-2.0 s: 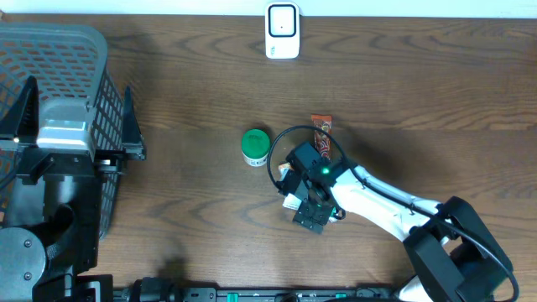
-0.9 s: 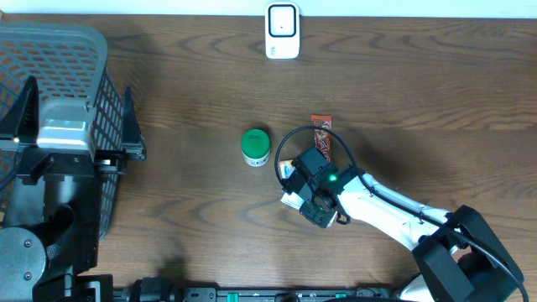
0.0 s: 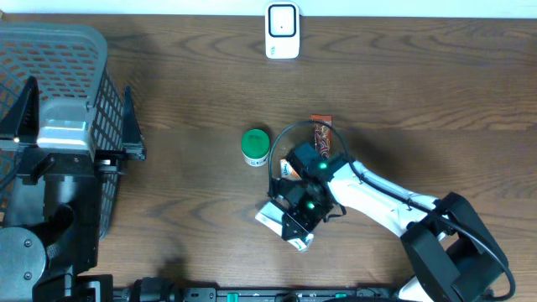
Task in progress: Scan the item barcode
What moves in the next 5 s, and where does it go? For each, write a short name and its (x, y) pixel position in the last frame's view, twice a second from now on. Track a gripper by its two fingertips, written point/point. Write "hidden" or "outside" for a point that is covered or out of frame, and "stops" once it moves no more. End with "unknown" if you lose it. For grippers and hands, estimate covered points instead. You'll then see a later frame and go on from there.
white and green box: (284, 226) (275, 219) (283, 173) (305, 98) (314, 37) (308, 17) (319, 21) (369, 41) (504, 117) (512, 153) hidden
robot's left gripper: (37, 78)/(126, 87) (55, 60)/(135, 71) (51, 62)/(133, 73) (57, 70)/(137, 81) (57, 71)/(137, 82) (57, 71)/(137, 82) (57, 71)/(137, 82) (49, 70)/(132, 80) (19, 105)/(116, 111) (15, 113)/(114, 119) (16, 113)/(114, 119)
robot's right gripper: (285, 237)/(291, 230) (273, 228)/(278, 218) (289, 201)/(296, 190) (306, 108)/(317, 100) (312, 59)/(321, 50) (309, 10)/(316, 0) (305, 25)/(310, 16) (372, 39)/(381, 28) (498, 114)/(512, 115) (521, 177)/outside (478, 81)/(518, 102)

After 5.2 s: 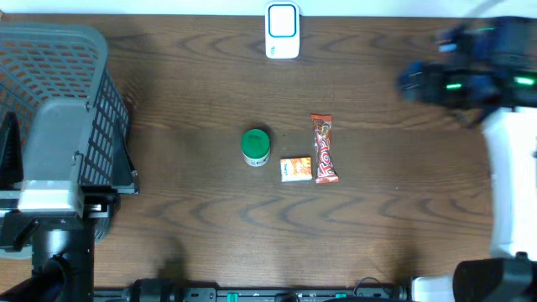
red candy bar: (324, 148) (324, 148) (324, 148) (324, 148) (325, 147) (340, 141) (366, 128) (365, 96) (347, 107) (323, 128) (302, 136)
robot's right gripper: (388, 84)/(425, 90) (315, 157)/(346, 160) (311, 176)/(335, 183) (316, 173)/(334, 180) (328, 176)/(332, 178) (336, 172)/(336, 172) (382, 169)/(382, 169) (390, 129)/(390, 129) (363, 108)/(363, 108) (345, 131)/(345, 131) (319, 168)/(318, 165)

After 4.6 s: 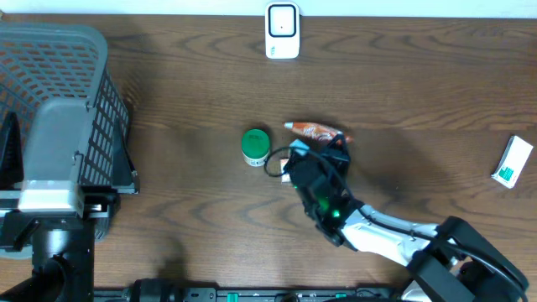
red candy bar: (319, 133) (297, 137) (289, 138) (289, 138) (289, 138) (289, 138) (289, 138) (289, 138) (289, 139) (289, 139) (296, 142)
robot's right gripper: (341, 137)/(341, 137) (315, 177)/(310, 164) (300, 181)/(303, 161) (326, 155)/(354, 138) (327, 139)/(368, 130) (311, 147)/(338, 160) (323, 162)/(335, 190) (326, 149)/(331, 181) (303, 141)/(306, 168) (299, 140)/(302, 160) (306, 148)/(306, 148)

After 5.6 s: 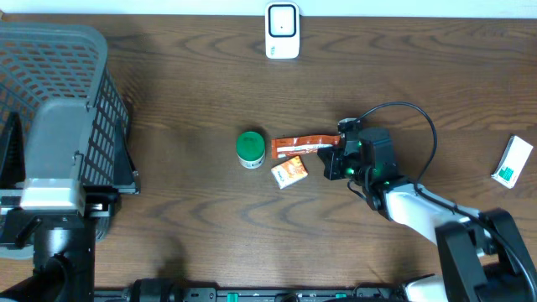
red candy bar: (307, 145) (327, 147) (333, 141) (333, 141) (333, 143) (330, 144) (323, 149) (325, 148) (337, 162) (347, 169) (345, 170)
small orange packet: (289, 172) (290, 174) (290, 174) (290, 174) (290, 174) (290, 174) (290, 174) (290, 176) (292, 190) (294, 196) (294, 196)
robot's right gripper: (321, 151)/(321, 151) (342, 156)/(348, 155) (337, 150)/(368, 153) (340, 121)/(340, 121) (308, 123)/(308, 123) (314, 136)/(314, 136) (304, 144)/(304, 144) (301, 129)/(301, 129) (321, 169)/(321, 169) (333, 167)/(368, 167) (350, 172)/(375, 176)

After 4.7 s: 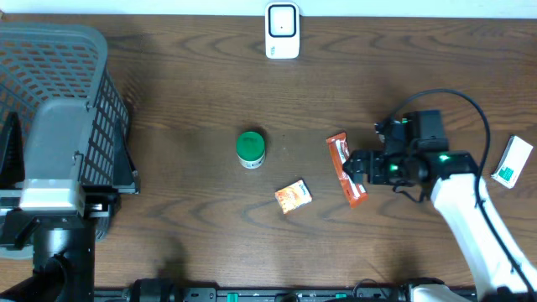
red candy bar: (347, 169) (343, 170) (342, 170) (342, 171) (344, 171) (346, 173) (346, 174) (346, 176) (345, 176) (341, 176) (336, 176)
robot's right gripper: (345, 166)/(380, 168) (352, 169)/(352, 169) (343, 144)/(343, 144) (326, 157)/(326, 157) (339, 145)/(339, 145) (345, 155)/(345, 155) (348, 157)/(348, 157) (346, 174)/(375, 182) (341, 185)/(364, 190) (338, 172)/(352, 179) (334, 181)/(343, 190)

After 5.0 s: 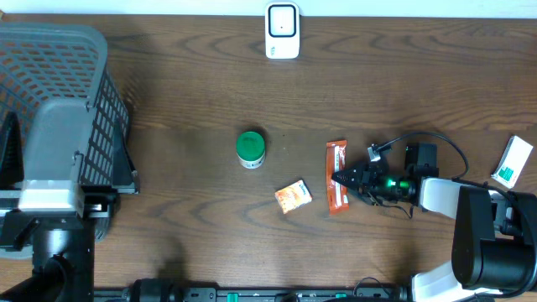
red candy bar: (336, 176) (336, 177) (336, 174) (327, 170) (318, 161) (316, 101) (318, 42) hidden (315, 26) (361, 43) (446, 91)
robot's left gripper: (16, 113)/(115, 119) (16, 113)/(114, 119) (16, 113)/(114, 119) (16, 113)/(114, 119) (16, 114)/(114, 119) (16, 113)/(114, 119) (16, 113)/(114, 119) (20, 107)/(116, 113) (28, 93)/(121, 101) stops
robot's right gripper: (334, 181)/(343, 190) (335, 186)/(341, 193) (338, 185)/(338, 185) (336, 165)/(336, 165) (317, 184)/(317, 184) (316, 111)/(316, 111) (320, 32)/(320, 32) (312, 28)/(312, 28) (317, 30)/(317, 30) (335, 42)/(335, 42) (470, 89)/(470, 89)

